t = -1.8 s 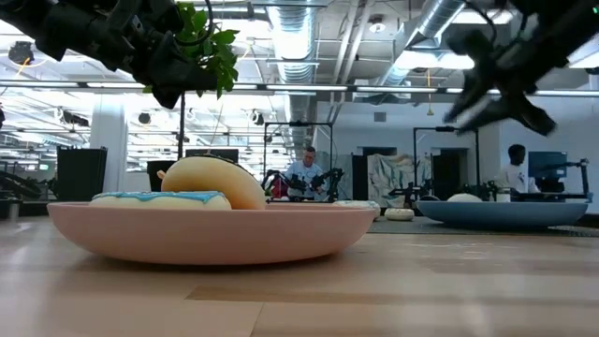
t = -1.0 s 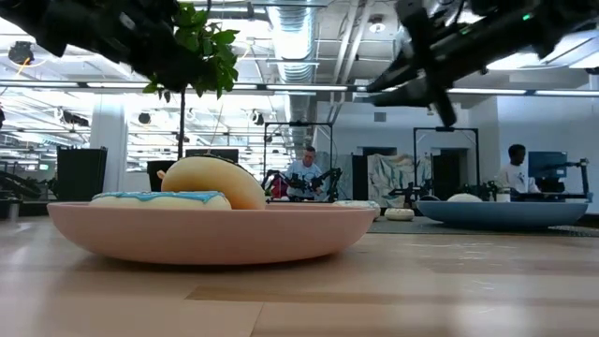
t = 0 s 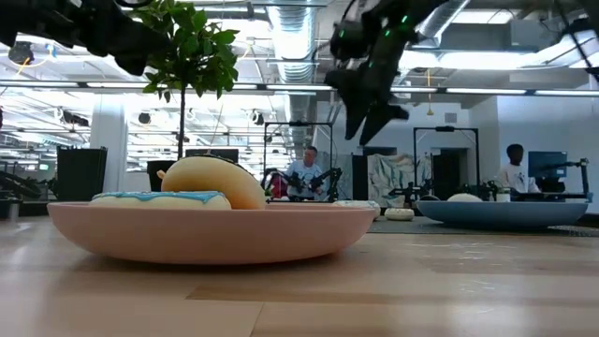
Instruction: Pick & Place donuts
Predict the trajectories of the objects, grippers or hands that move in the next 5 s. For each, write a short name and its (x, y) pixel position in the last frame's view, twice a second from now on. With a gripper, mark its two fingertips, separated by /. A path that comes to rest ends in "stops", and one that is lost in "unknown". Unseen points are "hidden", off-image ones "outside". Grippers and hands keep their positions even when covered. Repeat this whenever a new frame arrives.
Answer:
white-iced donut with blue drizzle: (357, 211) (357, 211) (357, 211) (357, 211) (357, 211) (357, 211) (354, 212) (352, 212) (349, 183) (345, 148) (338, 104)
blue plate: (502, 214) (502, 214) (502, 214) (502, 214) (502, 214) (502, 214) (499, 214) (493, 214) stops
robot's left gripper: (170, 41)/(170, 41) (166, 56)/(166, 56) (168, 57)/(168, 57) (168, 57)/(168, 57) (167, 57)/(167, 57) (167, 56)/(167, 56) stops
robot's right gripper: (350, 139)/(361, 144) (354, 182)/(374, 186) (348, 188)/(366, 190) (354, 197)/(372, 198) (350, 197)/(367, 198) (352, 201)/(369, 201) (350, 221)/(367, 219) (351, 218)/(360, 217) (349, 217)/(355, 217) (346, 198)/(353, 199) (337, 114)/(343, 119)

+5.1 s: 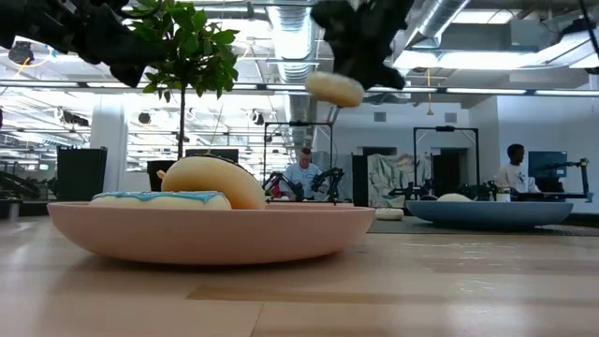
white-iced donut with blue drizzle: (334, 89) (336, 43) (302, 102) (305, 155) (305, 181) (314, 162) (314, 165) (303, 157) (312, 162) (307, 164) (280, 182)
robot's right gripper: (332, 102)/(339, 107) (328, 64)/(336, 74) (296, 116)/(307, 127) (302, 202)/(312, 206) (298, 203)/(317, 211) (313, 175)/(343, 193) (315, 177)/(340, 193) (294, 164)/(315, 182) (304, 172)/(339, 197) (305, 168)/(339, 193) (315, 160)/(348, 178)

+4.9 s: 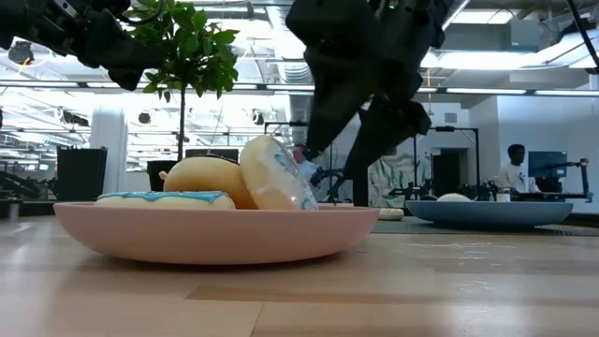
small lilac-iced donut: hidden hidden hidden hidden hidden hidden hidden hidden hidden (397, 124) (408, 141)
robot's left gripper: (164, 60)/(164, 60) (165, 59)/(165, 59) (169, 68)/(169, 68) (208, 89)/(208, 89) (255, 115)/(255, 115) (266, 156)/(268, 156) (248, 211)/(258, 213) (250, 216)/(257, 218) (265, 205)/(272, 205) (359, 113)/(370, 106) (431, 150)/(445, 144)
robot's right gripper: (314, 159)/(347, 177) (358, 138)/(382, 146) (405, 149)/(431, 148) (506, 201)/(514, 201) (551, 142)/(551, 147) (552, 103)/(552, 103) (550, 86)/(550, 86) (553, 94)/(553, 94) (553, 94)/(553, 94) (552, 94)/(552, 94) (547, 92)/(547, 92)

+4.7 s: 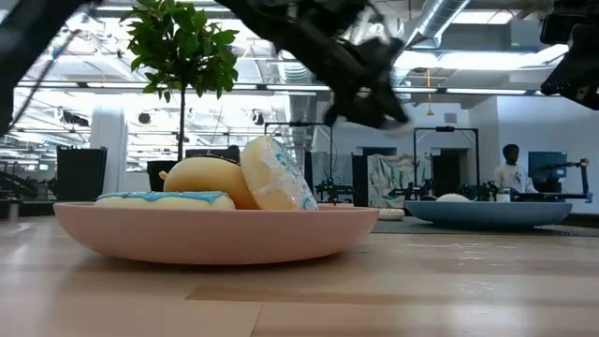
small lilac-iced donut: (397, 124) (416, 152) (435, 179) (434, 187) (442, 198) stops
robot's left gripper: (392, 126)/(404, 119) (449, 163)/(464, 157) (440, 179)/(455, 175) (427, 187)/(445, 183) (424, 188)/(451, 182) (413, 166)/(436, 158) (389, 88)/(390, 87) (332, 109)/(332, 109) (268, 99)/(268, 99) (186, 83)/(186, 83) (154, 67)/(154, 67)
robot's right gripper: (547, 93)/(547, 93) (548, 92)/(547, 92) (549, 93)/(549, 93) (545, 93)/(545, 93) (545, 93)/(545, 93) (545, 93)/(544, 93) (545, 93)/(545, 93) (545, 93)/(545, 93) (539, 92)/(539, 92) (531, 84)/(531, 84) (491, 86)/(491, 86)

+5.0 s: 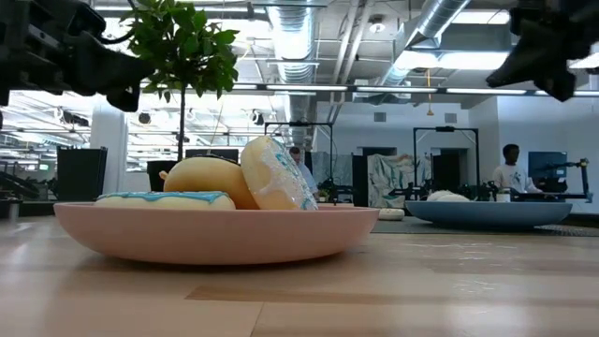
small white donut: (389, 214) (389, 214) (389, 214) (389, 214) (389, 214) (393, 210) (422, 187) (485, 176) (499, 194) (497, 200) hidden
robot's left gripper: (154, 67)/(154, 67) (141, 67)/(141, 67) (149, 79)/(149, 79) stops
robot's right gripper: (491, 86)/(491, 86) (410, 78)/(410, 78) (366, 134)/(367, 135) (363, 185)/(385, 191) (378, 214)/(402, 214) (383, 214)/(398, 214) (391, 173)/(403, 175) (471, 179)/(488, 183) (484, 199)/(504, 200) (485, 202)/(507, 202) (479, 156)/(501, 169)

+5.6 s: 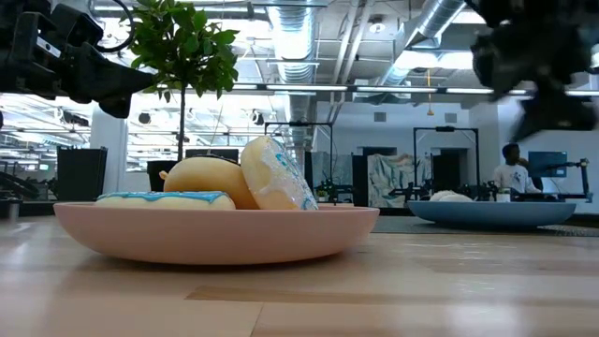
large cream-coloured donut: hidden hidden hidden hidden hidden hidden hidden (245, 1) (248, 48) (260, 91) (279, 108)
robot's right gripper: (491, 104)/(510, 140) outside outside outside outside outside outside outside (167, 59)/(175, 64) (237, 104)/(244, 107) (228, 101)/(262, 113)

